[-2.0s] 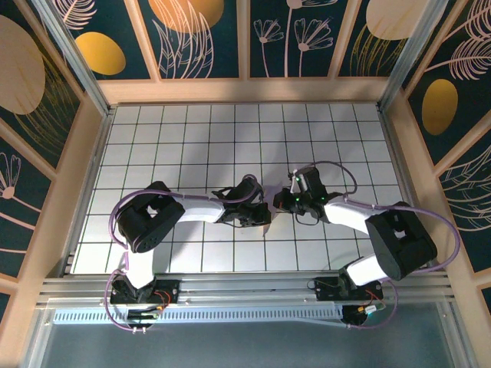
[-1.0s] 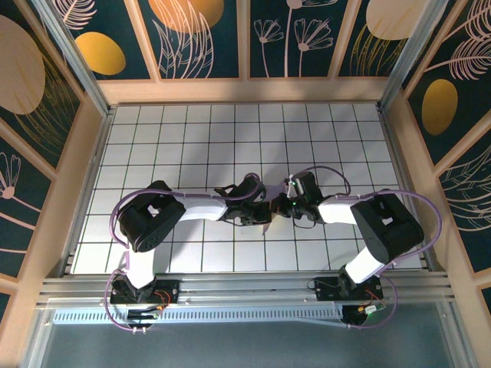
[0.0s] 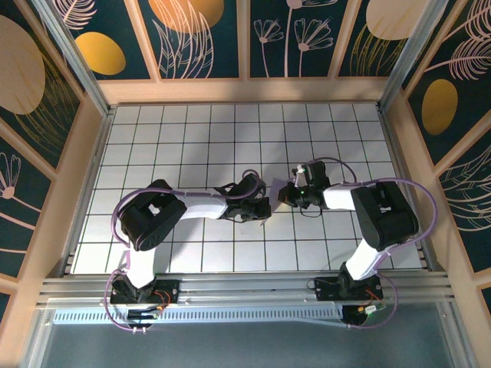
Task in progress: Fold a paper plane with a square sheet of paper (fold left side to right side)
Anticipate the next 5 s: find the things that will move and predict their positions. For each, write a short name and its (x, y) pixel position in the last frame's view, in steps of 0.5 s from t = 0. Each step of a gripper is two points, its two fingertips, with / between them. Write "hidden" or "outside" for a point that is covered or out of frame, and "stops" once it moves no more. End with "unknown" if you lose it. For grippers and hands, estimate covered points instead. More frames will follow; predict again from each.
robot's left gripper: (268, 214)/(268, 214) (268, 214)/(268, 214) (267, 214)/(268, 214) (262, 201)/(263, 201) (270, 204)/(270, 204) stops
robot's right gripper: (279, 198)/(279, 198) (283, 192)/(283, 192) (282, 190)/(283, 190) (274, 191)/(274, 191) (274, 191)/(274, 191) (274, 191)/(275, 191) (274, 188)/(274, 188) (272, 190)/(273, 190) (276, 186)/(277, 186) (283, 181)/(283, 181) (298, 168)/(298, 168)

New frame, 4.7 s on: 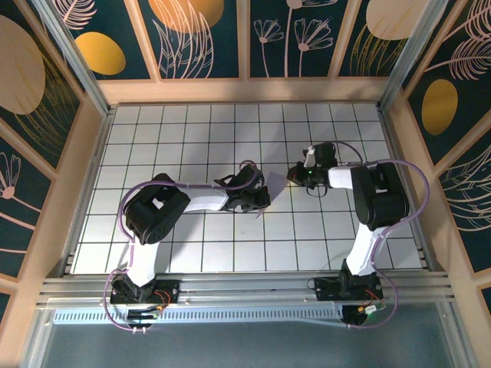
robot's left gripper: (267, 203)/(267, 203) (267, 203)/(267, 203) (267, 203)/(267, 203) (266, 199)/(267, 199) (263, 213)/(263, 213) (265, 212)/(265, 212) (265, 212)/(265, 212) (265, 213)/(265, 213) (264, 214)/(264, 214) stops
robot's right gripper: (287, 177)/(287, 177) (289, 171)/(289, 171) (271, 194)/(271, 194) stops

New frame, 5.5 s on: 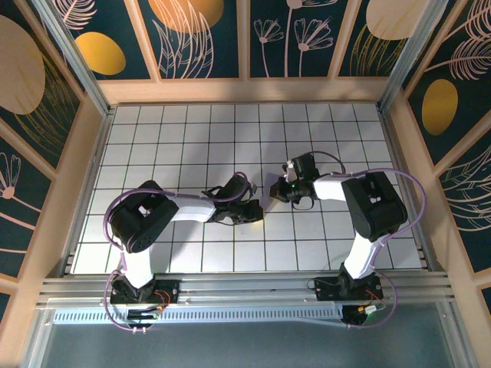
robot's left gripper: (262, 217)/(262, 217) (256, 224)/(256, 224) (263, 211)/(263, 211) (270, 204)/(270, 204) (269, 208)/(269, 208) (267, 211)/(267, 211) (262, 221)/(262, 221) (252, 206)/(252, 206) (221, 187)/(230, 185) (217, 192)/(226, 189) (209, 189)/(219, 186)
robot's right gripper: (270, 197)/(270, 197) (270, 197)/(270, 197) (270, 197)/(270, 197) (270, 197)/(270, 197) (270, 197)/(270, 197) (270, 197)/(270, 197) (269, 197)/(269, 197) (270, 189)/(276, 192) (264, 179)/(283, 180) (268, 186)/(281, 187) (276, 181)/(276, 181)

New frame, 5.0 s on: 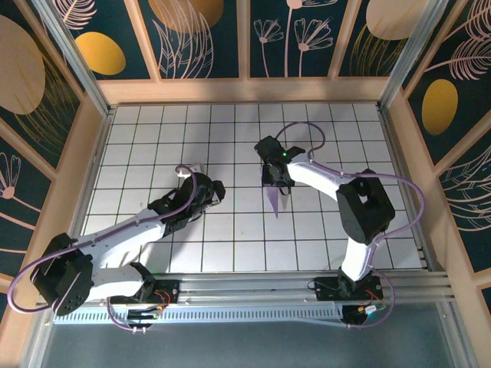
purple paper plane: (272, 186) (266, 175) (251, 181) (241, 194) (244, 197) (248, 200) stops
robot's left gripper: (209, 189)/(219, 186) (198, 184)/(215, 175) (190, 182)/(206, 171) (195, 186)/(211, 175) (217, 197)/(229, 188) (236, 194)/(244, 189) (237, 198)/(243, 194) (237, 199)/(244, 195) (239, 199)/(242, 197) (240, 197)/(240, 197) (243, 198)/(243, 198)
robot's right gripper: (276, 181)/(276, 181) (278, 164)/(278, 164) (257, 176)/(257, 177) (249, 194)/(249, 194) (252, 198)/(252, 198) (253, 197)/(253, 197) (252, 197)/(252, 197) (252, 199)/(252, 199) (252, 199)/(253, 199) (254, 195)/(260, 197) (256, 196)/(264, 197)

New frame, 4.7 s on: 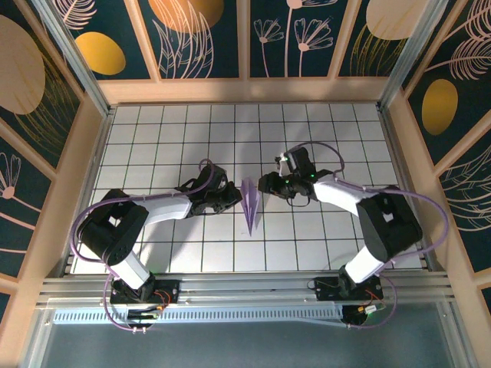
purple paper plane: (250, 202) (251, 202) (252, 201) (252, 201) (253, 203) (254, 205) (254, 206) (255, 174) (254, 159) stops
robot's left gripper: (240, 198)/(240, 198) (244, 198)/(244, 198) (244, 197)/(244, 197) (244, 198)/(244, 198) (244, 200)/(244, 200) (244, 201)/(244, 201) (243, 202)/(246, 200) (206, 175)/(220, 166) (180, 196)/(200, 185) stops
robot's right gripper: (259, 188)/(267, 191) (250, 206)/(259, 207) (248, 214)/(258, 215) (252, 212)/(258, 212) (255, 212)/(258, 212) (253, 215)/(256, 215) (253, 218)/(253, 218) (256, 186)/(257, 186) (254, 168)/(254, 168) (254, 172)/(254, 172) (252, 173)/(256, 173)

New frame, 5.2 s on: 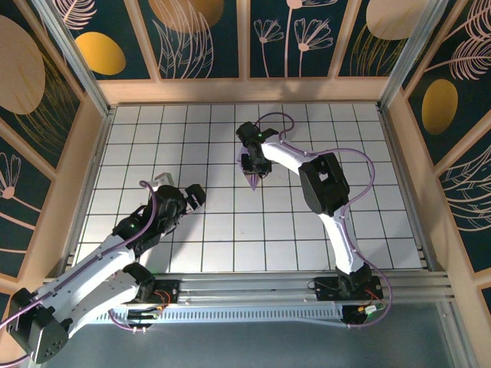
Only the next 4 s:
robot's left gripper: (177, 200)/(198, 189) (172, 197)/(195, 185) (172, 197)/(195, 186) (172, 197)/(196, 185) (164, 190)/(186, 175) (131, 177)/(153, 159) (112, 178)/(137, 161) (116, 177)/(143, 164) (124, 178)/(151, 169)
robot's right gripper: (251, 173)/(257, 173) (249, 173)/(257, 173) (249, 172)/(258, 172) (247, 170)/(257, 170) (272, 153)/(289, 154) (330, 156)/(353, 164) (334, 167)/(360, 173) (334, 167)/(360, 171) (334, 166)/(359, 169)

